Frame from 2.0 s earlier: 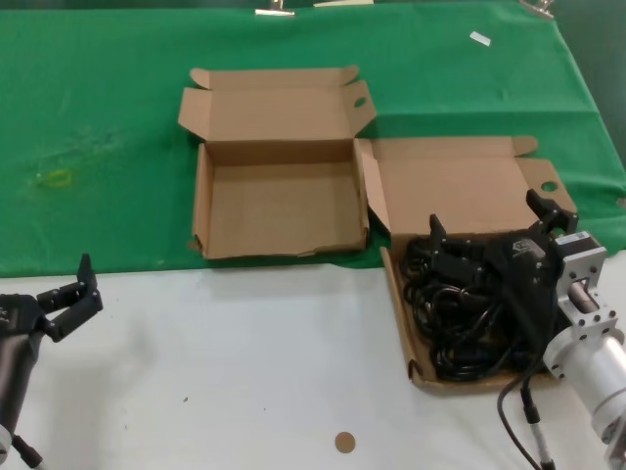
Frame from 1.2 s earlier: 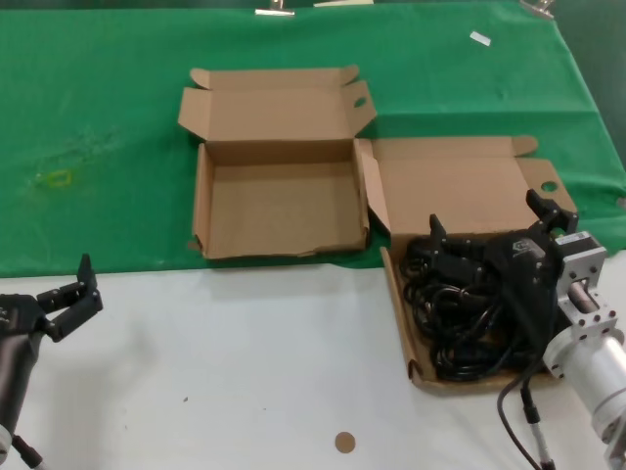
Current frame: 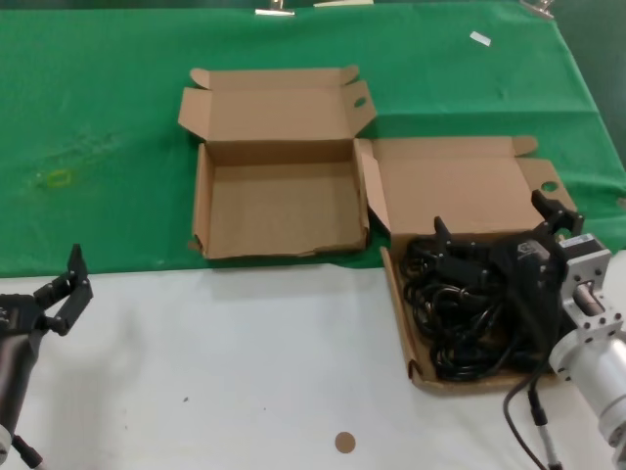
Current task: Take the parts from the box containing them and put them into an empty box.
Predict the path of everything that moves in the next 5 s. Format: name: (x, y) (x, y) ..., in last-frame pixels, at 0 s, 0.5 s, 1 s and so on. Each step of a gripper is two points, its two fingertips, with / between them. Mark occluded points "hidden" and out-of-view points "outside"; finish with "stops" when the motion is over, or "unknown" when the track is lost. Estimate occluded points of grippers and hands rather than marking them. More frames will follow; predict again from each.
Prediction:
black coiled power cord: (479, 303) (479, 303) (479, 303) (479, 303) (479, 303) (479, 303) (479, 303) (479, 297) (478, 281) (439, 238) (393, 204)
robot's left gripper: outside/(80, 250) (12, 248)/(61, 244) (27, 244)/(47, 243) (34, 243)/(41, 243) stops
robot's right gripper: (442, 224)/(536, 198) (468, 232)/(558, 192) (477, 278)/(543, 203) (504, 332)/(530, 238) (515, 336)/(522, 243) (507, 342)/(503, 259) (497, 331)/(492, 280) (499, 316)/(497, 291) (496, 287)/(495, 274) (467, 240)/(466, 227) (385, 207)/(384, 195)

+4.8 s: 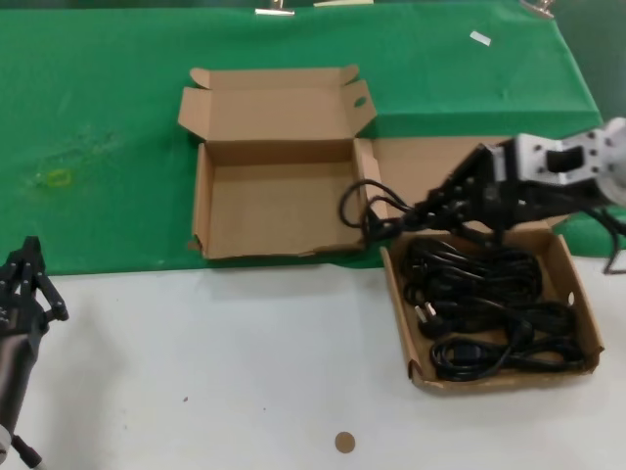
black coiled power cord: (415, 211) (361, 193) (307, 174) (277, 172) (283, 192) stops
robot's left gripper: (34, 243)/(41, 243) (34, 243)/(41, 243) (34, 243)/(41, 243) (34, 243)/(41, 243) (34, 243)/(41, 243) (31, 244)/(44, 243) (14, 247)/(60, 244) outside/(75, 248) outside/(87, 254) stops
robot's right gripper: (424, 221)/(423, 208) (330, 193)/(329, 181) (285, 180)/(284, 168) (285, 168)/(284, 154) (286, 175)/(285, 144) (275, 194)/(281, 136) (271, 210)/(302, 136) (295, 215)/(350, 148) (345, 217)/(419, 167) (414, 222)/(503, 192) (438, 224)/(530, 200)

